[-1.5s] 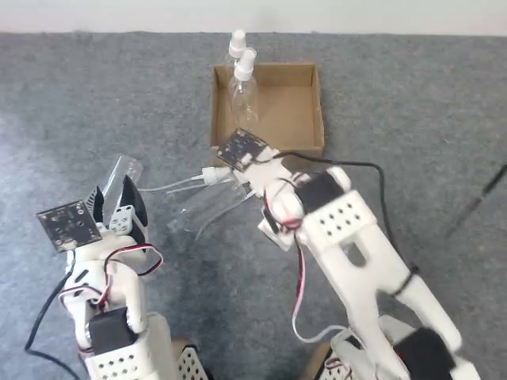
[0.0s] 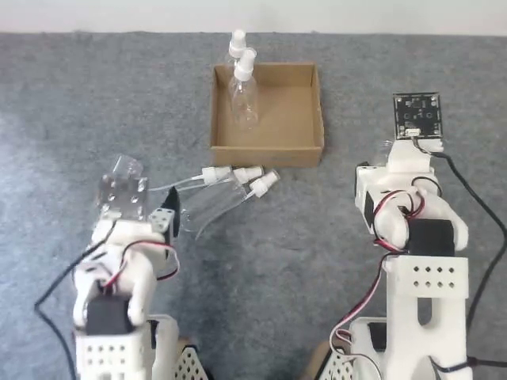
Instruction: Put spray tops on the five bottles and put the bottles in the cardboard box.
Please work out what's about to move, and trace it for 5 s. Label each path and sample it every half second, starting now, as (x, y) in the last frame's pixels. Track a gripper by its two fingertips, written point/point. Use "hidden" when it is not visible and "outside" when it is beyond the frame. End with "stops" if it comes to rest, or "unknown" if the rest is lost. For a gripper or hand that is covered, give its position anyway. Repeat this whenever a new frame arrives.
clear plastic bottle: (387, 173) (399, 172) (412, 171) (419, 170) stops
white spray top with tube: (246, 197) hidden hidden (246, 197) (249, 196) (254, 201) (261, 212) stops
left gripper: (143, 190)/(173, 186) (181, 179)/(210, 183) (219, 169)/(247, 180) (242, 168)/(269, 183) (245, 169)/(270, 186) (249, 174)/(273, 192) (258, 183)/(280, 201) (259, 184)/(280, 202) (265, 189)/(280, 203) stops
right gripper: (365, 162)/(404, 163) (378, 161)/(417, 162) (392, 159)/(430, 162) (399, 157)/(437, 161) stops

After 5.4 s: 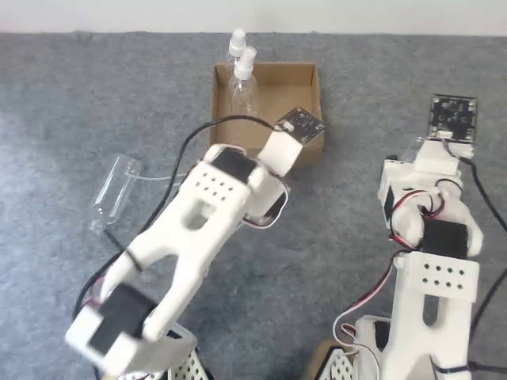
clear plastic bottle: (413, 168) (386, 170) (345, 182) (309, 193) (277, 206) (254, 218) (242, 228) stops
white spray top with tube: (252, 212) (235, 203) (215, 174) (183, 159) (167, 152) (139, 159) (133, 171) (145, 176) (156, 178) (179, 180) (191, 183)
left gripper: (257, 180)/(271, 189) (239, 165)/(255, 171) (213, 150)/(234, 154) (170, 139)/(198, 136) (151, 134)/(181, 128) (118, 144)/(149, 133) (110, 158)/(142, 145) (122, 162)/(153, 150) (134, 162)/(164, 152) (159, 165)/(189, 158) (170, 169)/(201, 164)
right gripper: (392, 155)/(430, 158) (363, 159)/(402, 159) (321, 177)/(357, 167) (286, 190)/(320, 173) (253, 203)/(285, 182) (228, 217)/(257, 190) (216, 231)/(241, 199) (214, 234)/(238, 201) (214, 234)/(238, 201) (212, 233)/(236, 200) (212, 231)/(237, 197)

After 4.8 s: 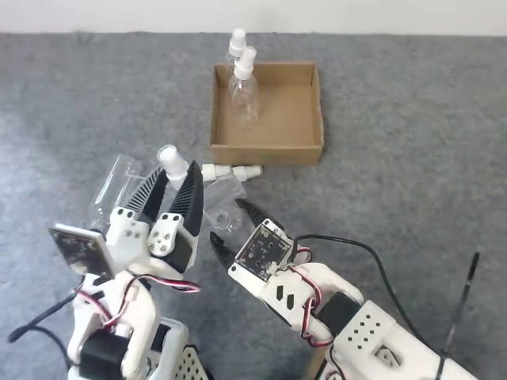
clear plastic bottle: (238, 227) (243, 226) (248, 224) (253, 222) (252, 218) (262, 213) (260, 211) (254, 212) (252, 214) (256, 207) (259, 197)
white spray top with tube: (185, 180) (200, 187) (215, 194) (230, 200) (238, 207) (246, 199) (247, 196) (240, 199) (240, 201) (254, 202) (263, 201)
left gripper: (164, 165)/(194, 160) (179, 173)/(211, 171) (194, 181)/(227, 182) (209, 188)/(244, 192) (223, 197)/(264, 211) (199, 184)/(241, 197) (183, 184)/(226, 195) (173, 169)/(214, 173) (177, 161)/(217, 164) (199, 170)/(237, 178) (193, 175)/(231, 182)
right gripper: (211, 231)/(235, 199) (214, 230)/(239, 196) (218, 228)/(242, 192) (222, 226)/(246, 189) (222, 217)/(250, 188) (231, 217)/(260, 182) (234, 206)/(263, 180) (227, 209)/(254, 182) (221, 211)/(248, 183) (228, 208)/(255, 179) (238, 202)/(265, 174)

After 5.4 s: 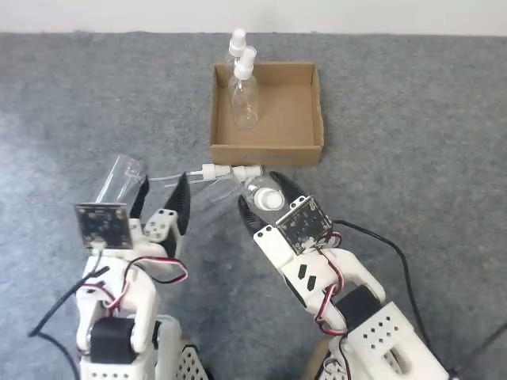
clear plastic bottle: (260, 195) (256, 172) (251, 149) (229, 130) (240, 110) (243, 111) (243, 119) (241, 120) (240, 119) (239, 123) (239, 124)
white spray top with tube: (266, 198) (261, 173) (256, 149) (227, 124) (236, 93) (239, 95) (240, 102) (237, 102) (236, 101) hidden hidden
left gripper: (147, 175)/(185, 173) (132, 179)/(169, 173) (118, 184)/(154, 173) stops
right gripper: (241, 195)/(270, 172) (233, 172)/(265, 147) (226, 149)/(260, 123) (204, 128)/(237, 105) (220, 101)/(253, 88) (225, 104)/(258, 93) (226, 114)/(257, 102) (224, 116)/(256, 104) (223, 115)/(255, 103) (219, 122)/(256, 109) (221, 126)/(258, 112)

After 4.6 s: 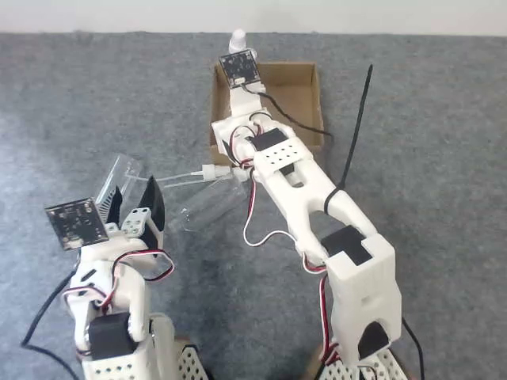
clear plastic bottle: (210, 204) (210, 204) (210, 204) (210, 204) (210, 204) (210, 204) (212, 205) (225, 209) (238, 213) stops
left gripper: (116, 186)/(152, 175) (116, 186)/(152, 175) (116, 186)/(152, 175) (108, 187)/(143, 174) (76, 191)/(108, 171) stops
right gripper: (219, 124)/(257, 110) (221, 126)/(259, 112) (224, 128)/(261, 114) (224, 134)/(261, 118) (213, 155)/(248, 135) (192, 183)/(223, 159) (196, 200)/(224, 176) (215, 205)/(240, 180) (234, 210)/(255, 184) (243, 222)/(251, 190) (245, 230)/(241, 194)

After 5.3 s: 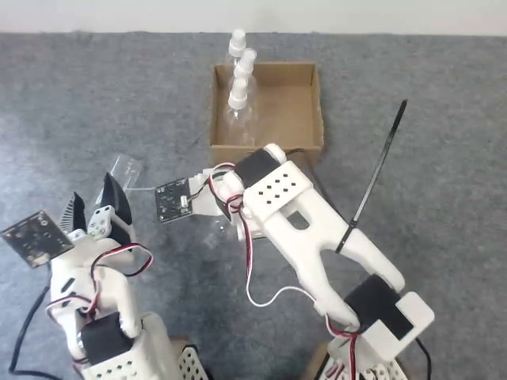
clear plastic bottle: (240, 214) (242, 214) (243, 214) (247, 216) (257, 218) (280, 225) (293, 229) stops
right gripper: (243, 230)/(234, 194) (245, 232)/(235, 196) (247, 235)/(236, 198) (251, 236)/(242, 200) (256, 237)/(256, 201) (264, 238)/(276, 204) (270, 237)/(286, 206) (274, 236)/(287, 206) (277, 235)/(288, 206) stops

